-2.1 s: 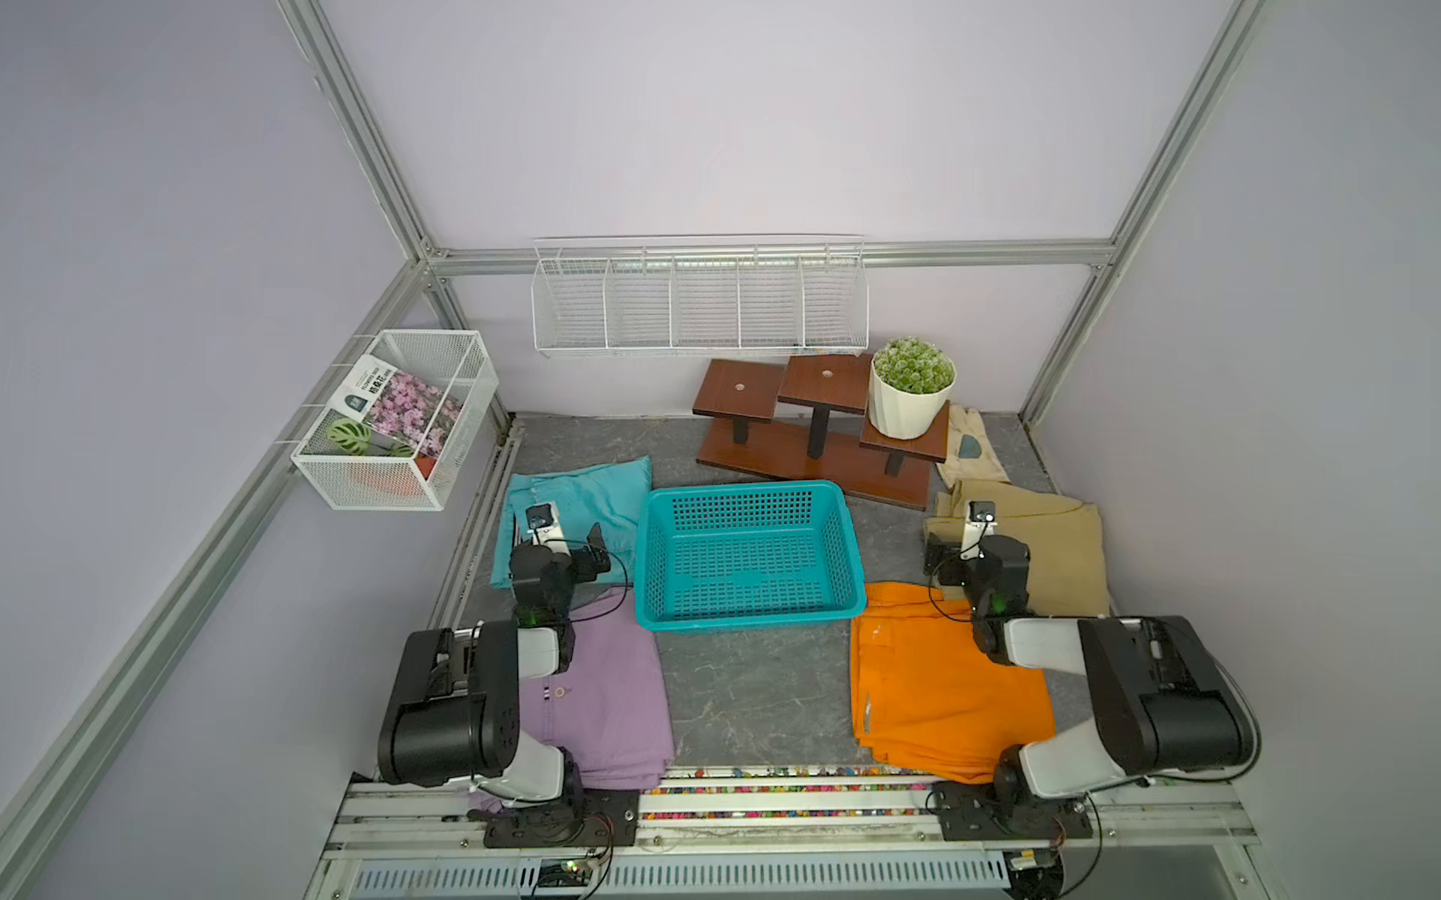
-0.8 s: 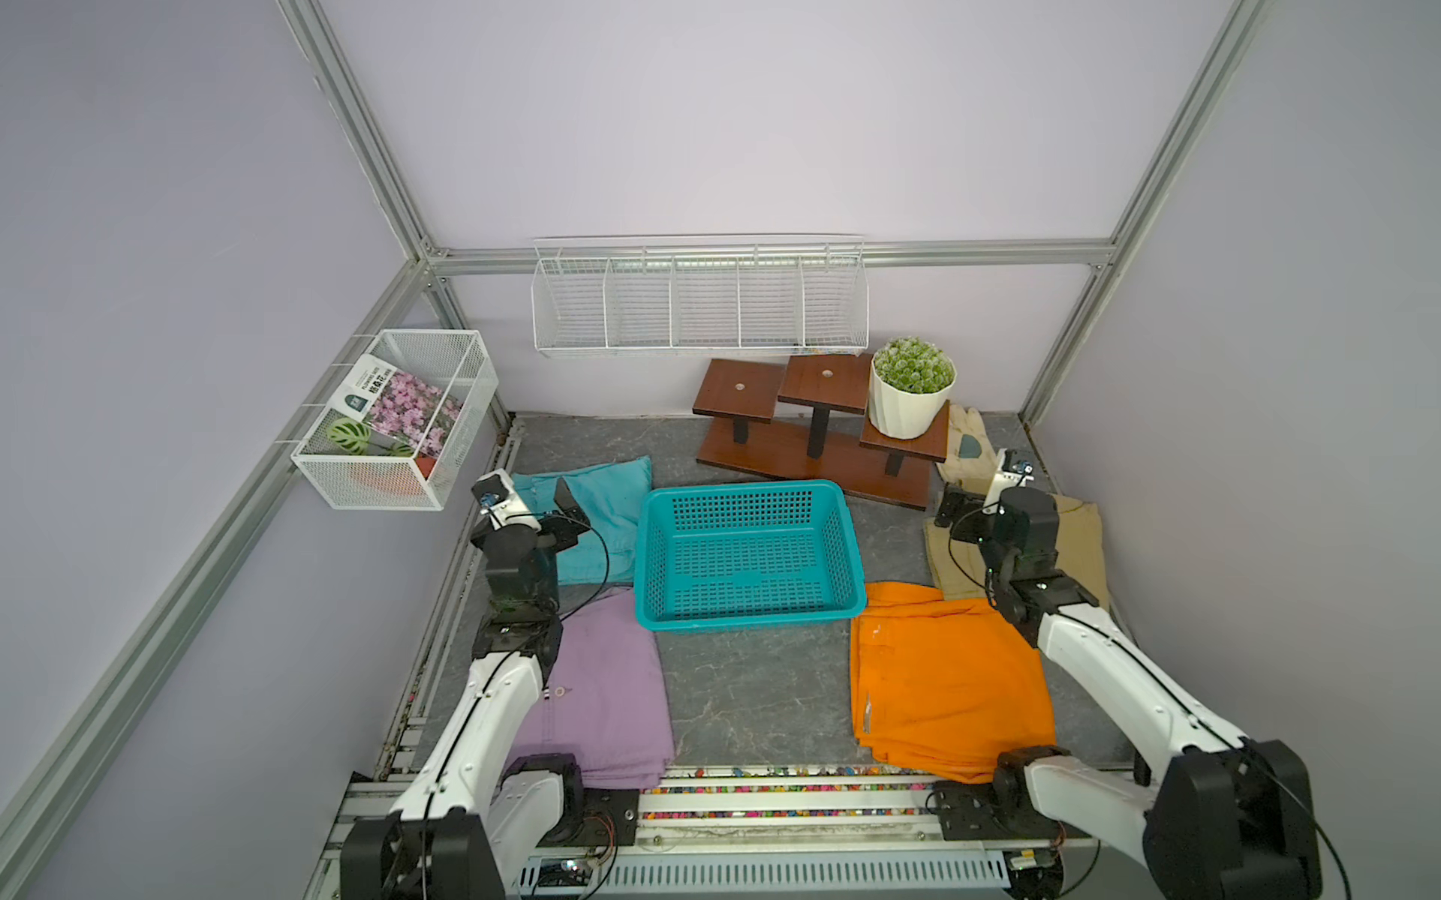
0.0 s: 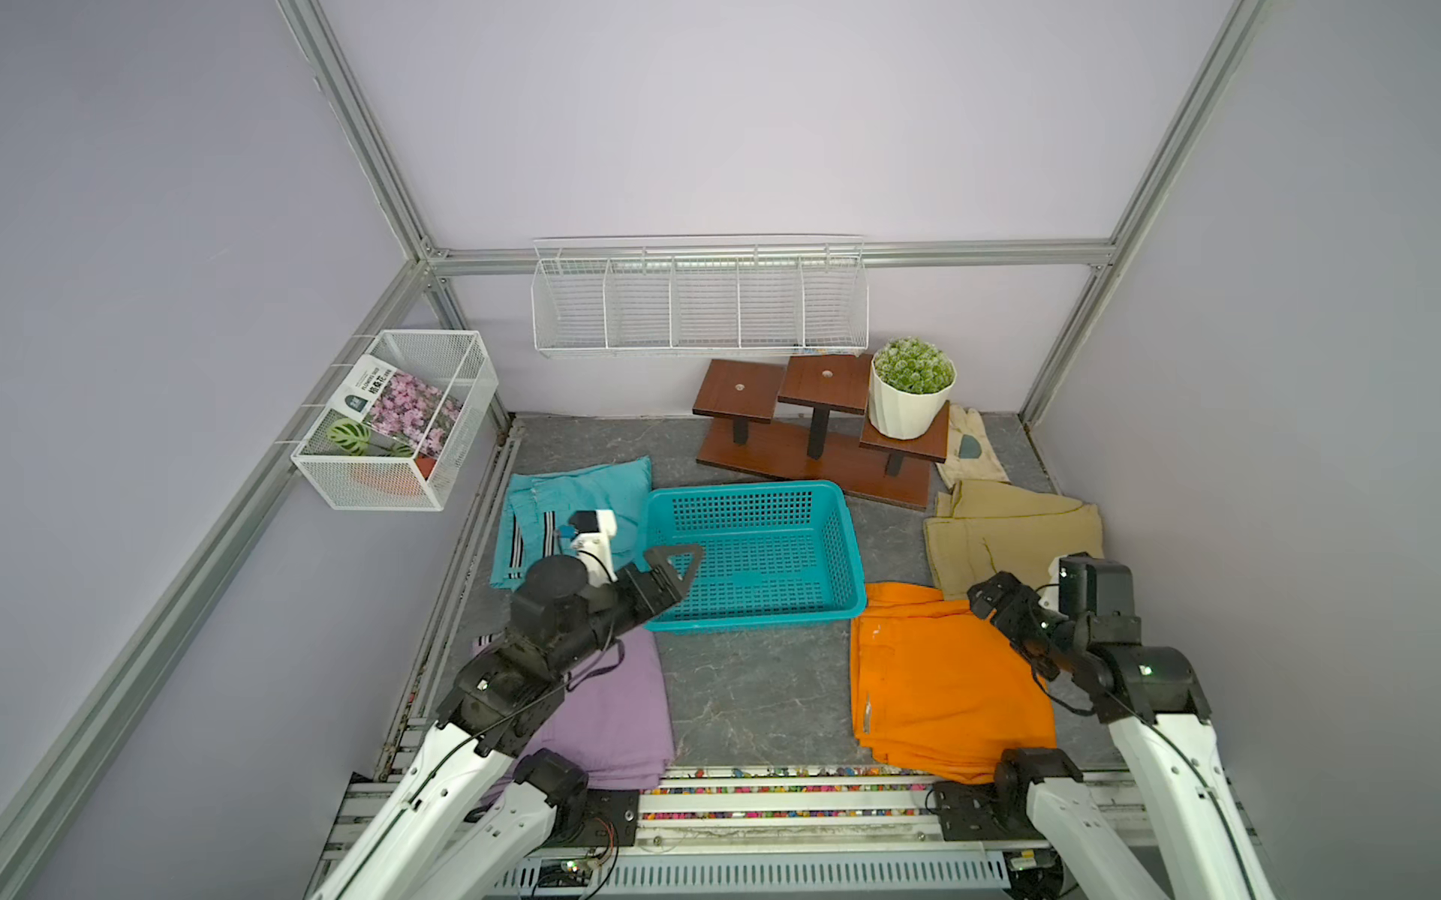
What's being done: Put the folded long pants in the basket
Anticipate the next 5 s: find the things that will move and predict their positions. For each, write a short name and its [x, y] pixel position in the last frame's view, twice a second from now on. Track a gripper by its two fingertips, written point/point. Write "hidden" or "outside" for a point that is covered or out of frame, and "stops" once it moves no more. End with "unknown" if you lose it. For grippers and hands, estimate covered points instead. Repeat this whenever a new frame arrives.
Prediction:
orange folded pants: [948, 682] [948, 682] [948, 682] [949, 682] [950, 681] [950, 679] [946, 677] [928, 676] [900, 682] [875, 688] [878, 679]
teal plastic basket: [750, 553] [750, 553] [750, 553] [750, 546] [750, 542] [750, 542] [750, 542] [745, 541] [733, 539] stops
left gripper: [700, 549]/[682, 594] [795, 686]/[777, 718] [840, 691]/[838, 725] [878, 666]/[867, 695] [904, 660]/[889, 684] [913, 657]/[900, 681] [903, 661]/[893, 680] [876, 669]/[867, 685] [847, 676]/[839, 693] [823, 681]/[816, 699] [831, 672]/[825, 688]
right gripper: [973, 587]/[982, 617] [970, 646]/[986, 670] [986, 650]/[1009, 670] [995, 647]/[1015, 667] [1011, 643]/[1029, 666] [1014, 632]/[1032, 657] [1001, 627]/[1020, 650] [974, 626]/[993, 646] [938, 627]/[958, 646] [910, 631]/[929, 648] [928, 643]/[943, 655]

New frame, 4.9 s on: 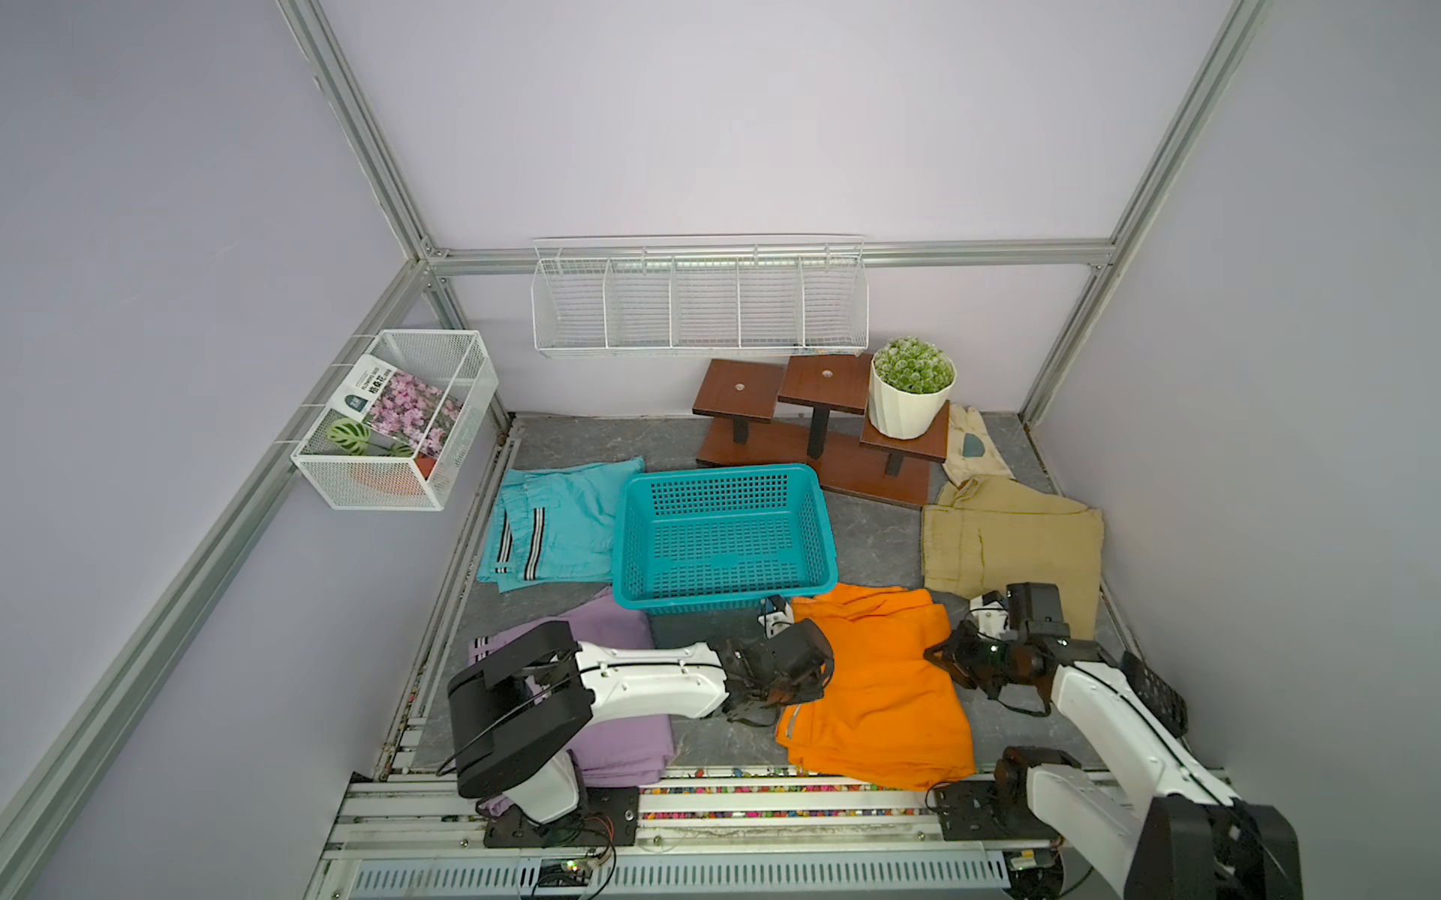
orange folded pants: [871, 686] [903, 650] [903, 670] [925, 690] [897, 601] [753, 505] [738, 523] [736, 540] [740, 562] stops
teal plastic basket: [723, 538] [727, 533] [732, 540] [734, 542] [734, 542] [734, 542] [734, 543] [735, 557] [738, 578] stops
left gripper: [829, 677]/[822, 693] [842, 650]/[838, 666] [844, 659]/[838, 677] [876, 670]/[869, 688] [839, 584]/[830, 602] [695, 511]/[688, 527] [684, 521]/[677, 535] [685, 541]/[677, 554] [690, 560]/[682, 573] stops
right gripper: [923, 652]/[939, 664] [948, 605]/[959, 619] [948, 625]/[959, 639] [963, 646]/[974, 659] [962, 573]/[971, 588] [811, 462]/[820, 476] [779, 481]/[788, 495] [785, 511]/[793, 526] [794, 539]/[799, 558] [788, 553]/[793, 574] [786, 556]/[790, 576]

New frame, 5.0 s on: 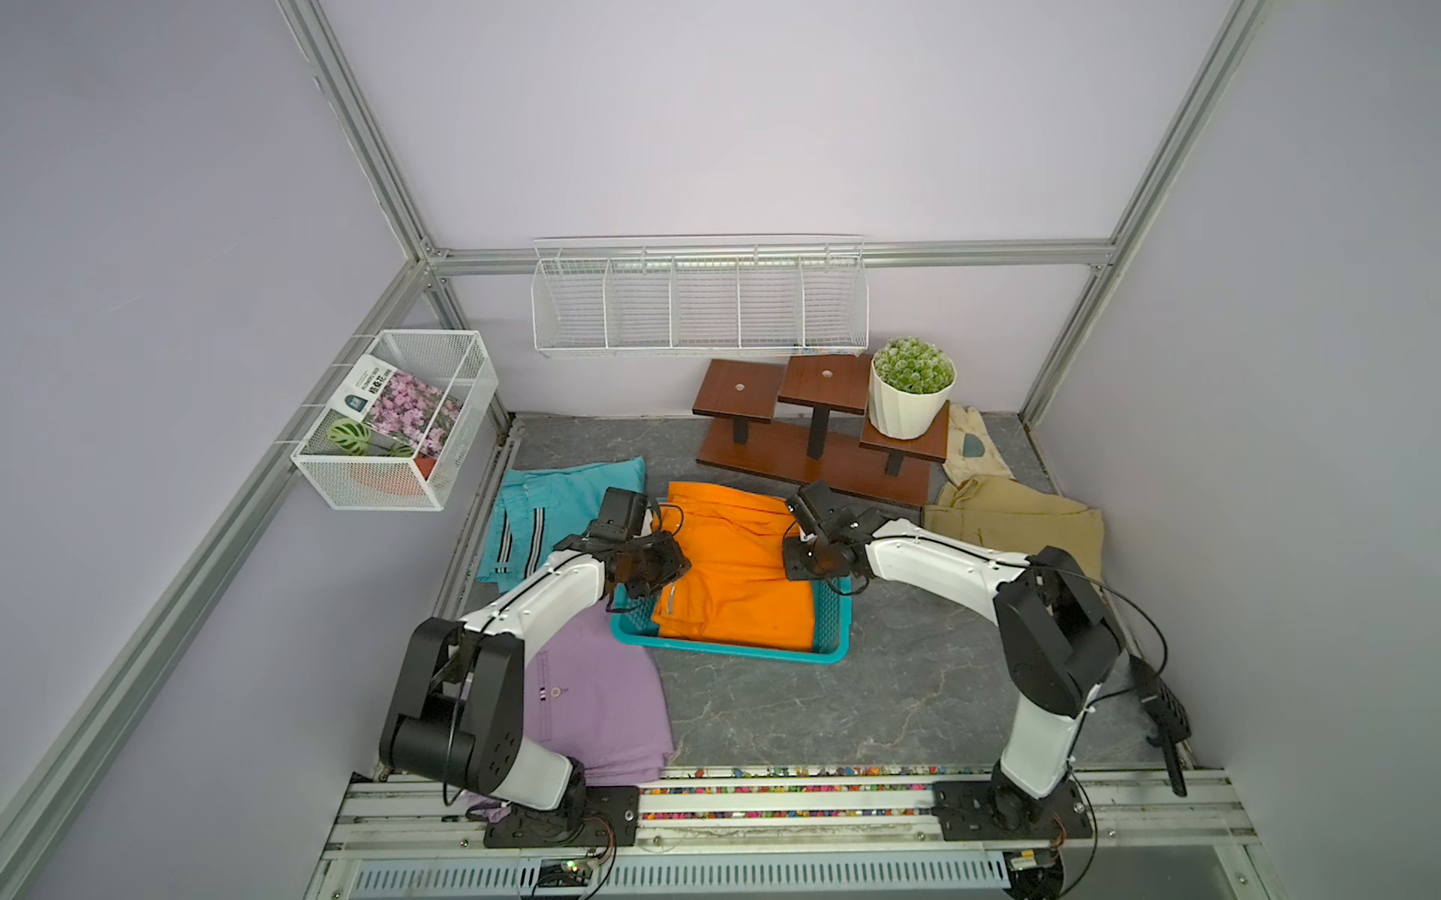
orange folded pants: [736, 569] [727, 558] [729, 568] [729, 584] [729, 597] [731, 589] [734, 587] [727, 583] [728, 585] [741, 581] [778, 571]
teal plastic basket: [734, 580] [734, 585] [738, 593] [739, 596] [739, 596] [741, 588] [741, 585] [736, 583] [739, 582] [750, 576] [785, 567]
left gripper: [689, 562]/[680, 576] [678, 531]/[669, 544] [678, 537]/[669, 548] [680, 550]/[669, 562] [686, 569]/[677, 582] [698, 552]/[689, 565] [695, 551]/[686, 563] [680, 519]/[671, 535] [686, 540]/[677, 556] [706, 540]/[697, 555] [744, 549]/[735, 565]
right gripper: [786, 556]/[790, 576] [783, 535]/[788, 556] [794, 547]/[800, 570] [797, 566]/[804, 588] [775, 583]/[786, 605] [774, 585]/[783, 607] [784, 580]/[794, 603] [795, 572]/[806, 596] [763, 573]/[772, 596] [789, 566]/[797, 586] [826, 548]/[833, 568]

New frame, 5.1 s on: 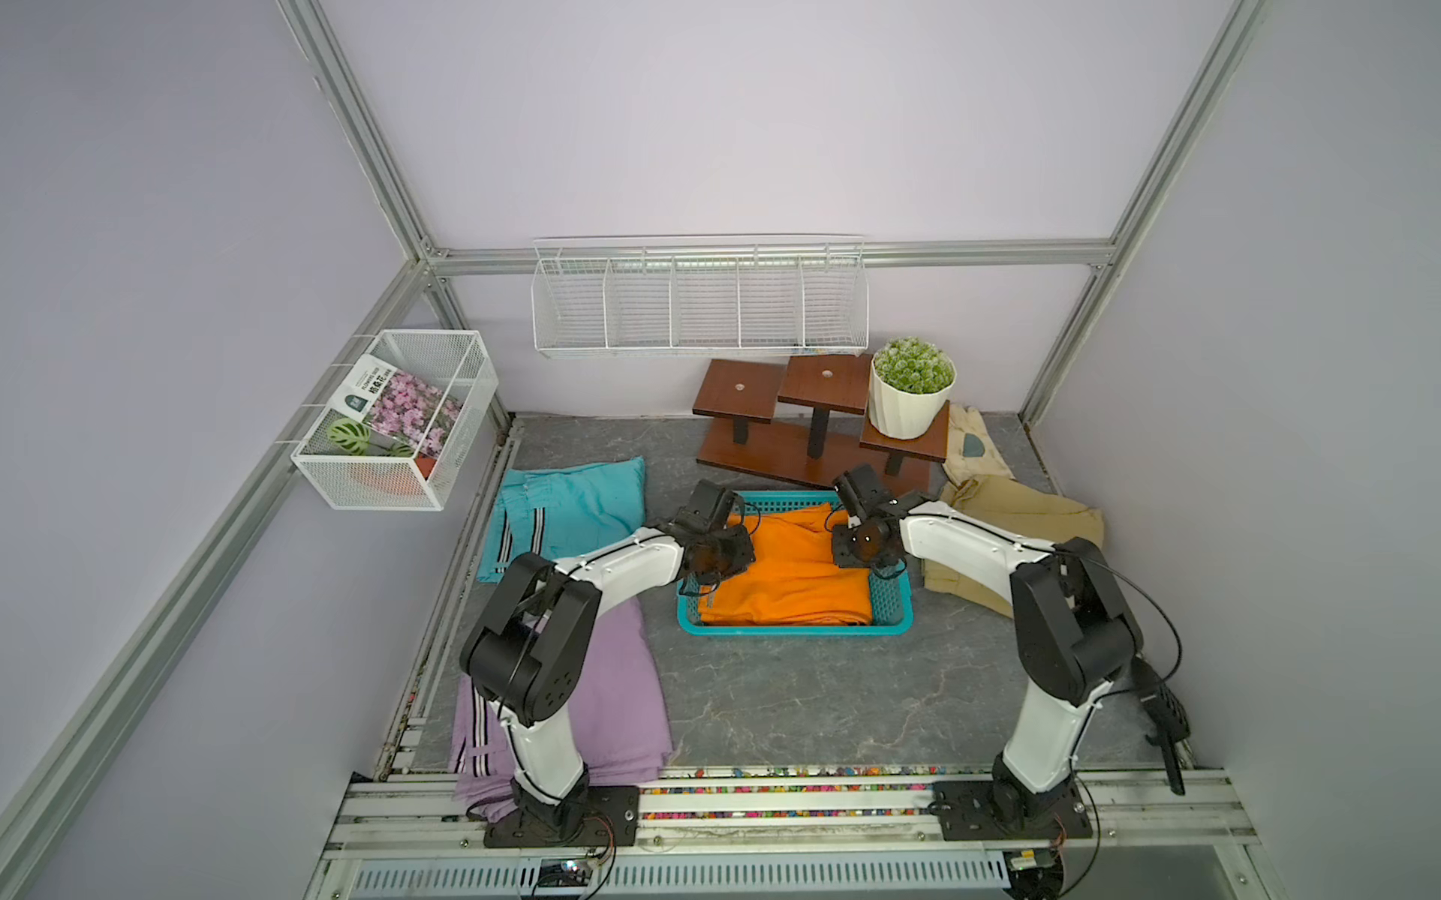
orange folded pants: [786, 569] [793, 567] [793, 567] [793, 567] [805, 557] [817, 548] [841, 538] [867, 532] stops
purple folded pants: [567, 695] [567, 695] [567, 695] [567, 695] [592, 687] [618, 680] [648, 666] [675, 650] [684, 646] stops
teal plastic basket: [793, 565] [802, 562] [802, 562] [802, 562] [816, 554] [831, 545] [858, 535] [884, 530] stops
khaki folded pants: [1013, 551] [1013, 551] [1013, 551] [1013, 551] [1015, 551] [1017, 551] [1026, 552] [1039, 555] stops
left gripper: [752, 551]/[743, 567] [739, 502]/[729, 529] [606, 578]/[619, 601] [556, 578]/[574, 610] [581, 581]/[592, 611] [606, 583]/[611, 613] [623, 584]/[623, 613] [614, 591]/[618, 615] [615, 618]/[616, 638] [623, 633]/[618, 654] [628, 634]/[619, 657]
right gripper: [833, 544]/[840, 565] [847, 511]/[849, 540] [660, 679]/[682, 718] [630, 704]/[648, 740] [658, 684]/[673, 718] [686, 664]/[697, 695] [718, 643]/[726, 672] [742, 625]/[748, 652] [748, 617]/[752, 646] stops

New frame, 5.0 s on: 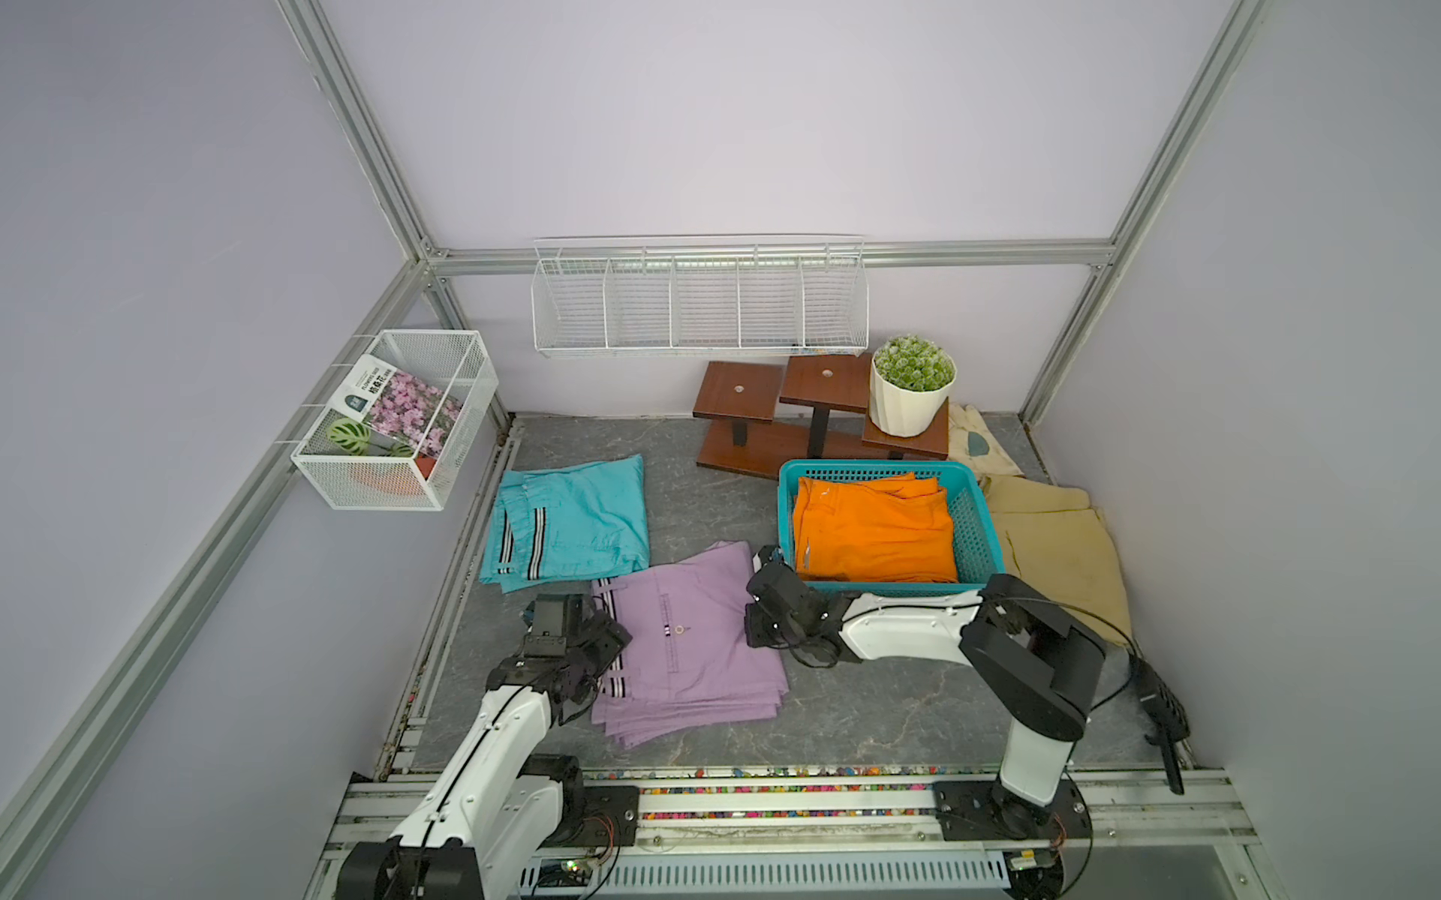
orange folded pants: [874, 531] [874, 531] [874, 531] [874, 531] [874, 531] [874, 531] [874, 531] [874, 534] [876, 540] [861, 555] [846, 570]
purple folded pants: [687, 646] [692, 646] [677, 624] [720, 581] [814, 534] [879, 511] [892, 511] [886, 517] [878, 531] [863, 541] [848, 551]
teal plastic basket: [889, 529] [889, 529] [889, 529] [889, 529] [889, 529] [889, 529] [889, 529] [890, 532] [892, 540] [875, 552] [859, 564]
left gripper: [628, 634]/[619, 657] [632, 646]/[623, 666] [627, 608]/[618, 629] [653, 566]/[644, 583] [750, 500]/[739, 516] [820, 469]/[811, 485] [834, 474]/[823, 490] [829, 491]/[819, 507] [824, 520]/[813, 538] [808, 527]/[798, 545] [793, 535]/[783, 553]
right gripper: [748, 614]/[752, 643] [746, 614]/[752, 643] [731, 611]/[739, 638] [790, 563]/[798, 590] [887, 524]/[895, 548] [950, 506]/[960, 523] [959, 497]/[970, 512] [949, 502]/[960, 516] [941, 524]/[952, 540] [921, 544]/[930, 561] [901, 563]/[907, 582]

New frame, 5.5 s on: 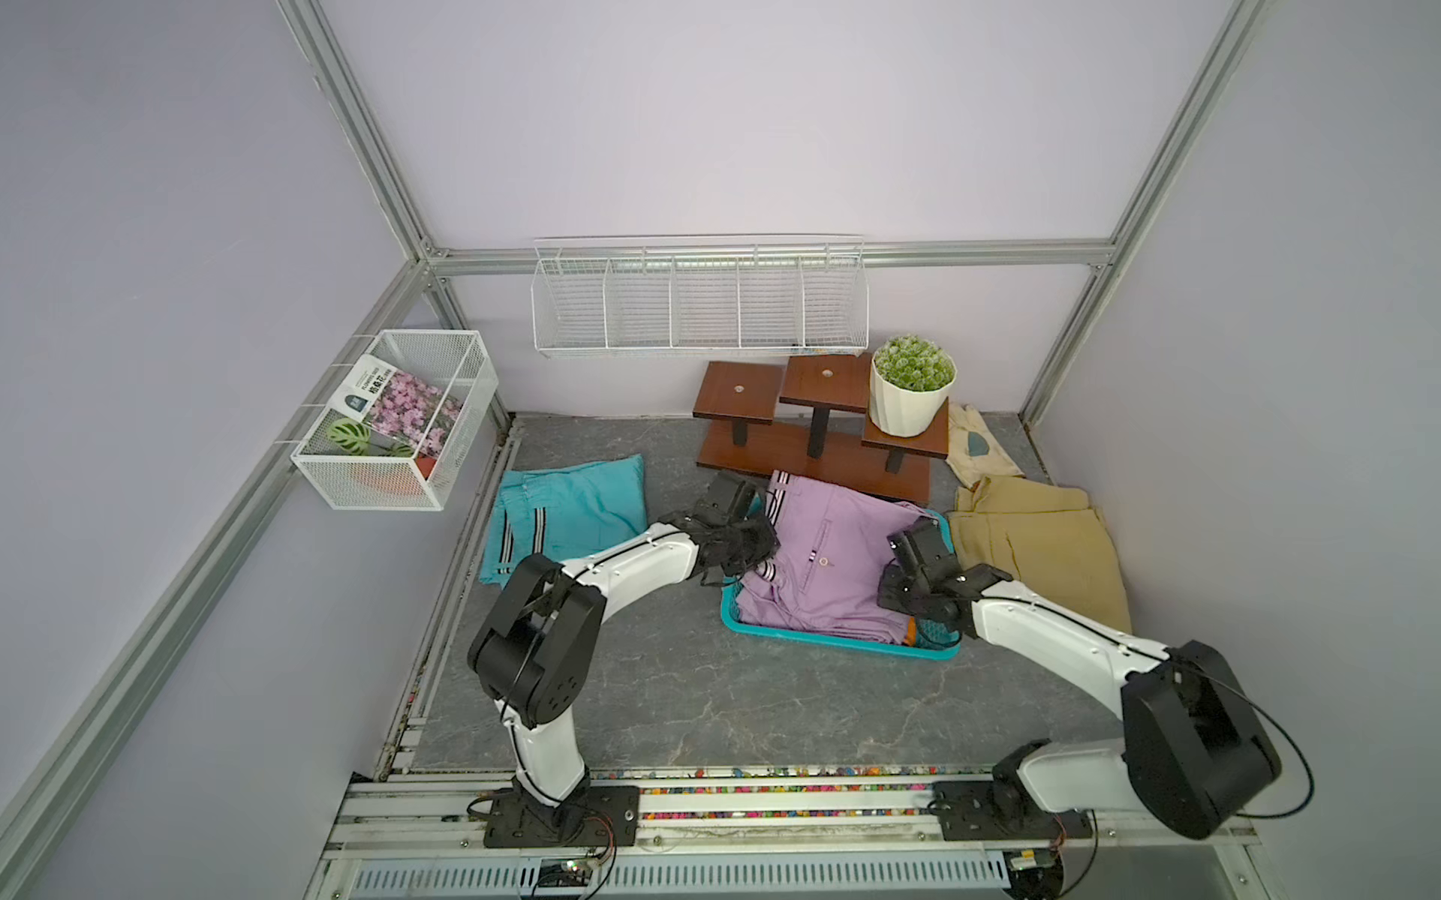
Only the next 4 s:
purple folded pants: [833, 560] [830, 565] [826, 569] [827, 571] [828, 573] [828, 575] [827, 578] [820, 578] [810, 578]
teal plastic basket: [842, 576] [838, 580] [833, 585] [832, 585] [831, 585] [831, 585] [831, 585] [824, 586] [813, 587]
left gripper: [777, 542]/[768, 560] [771, 548]/[762, 566] [765, 553]/[757, 571] [764, 553]/[754, 572] [762, 552]/[751, 573] [770, 551]/[757, 572] [785, 551]/[768, 570] [710, 562]/[701, 581] [587, 572]/[593, 594]
right gripper: [880, 583]/[885, 603] [883, 566]/[886, 586] [885, 549]/[887, 569] [892, 545]/[895, 566] [900, 542]/[902, 564] [887, 542]/[891, 563] [861, 544]/[867, 564] [787, 547]/[797, 571] [670, 547]/[685, 577]

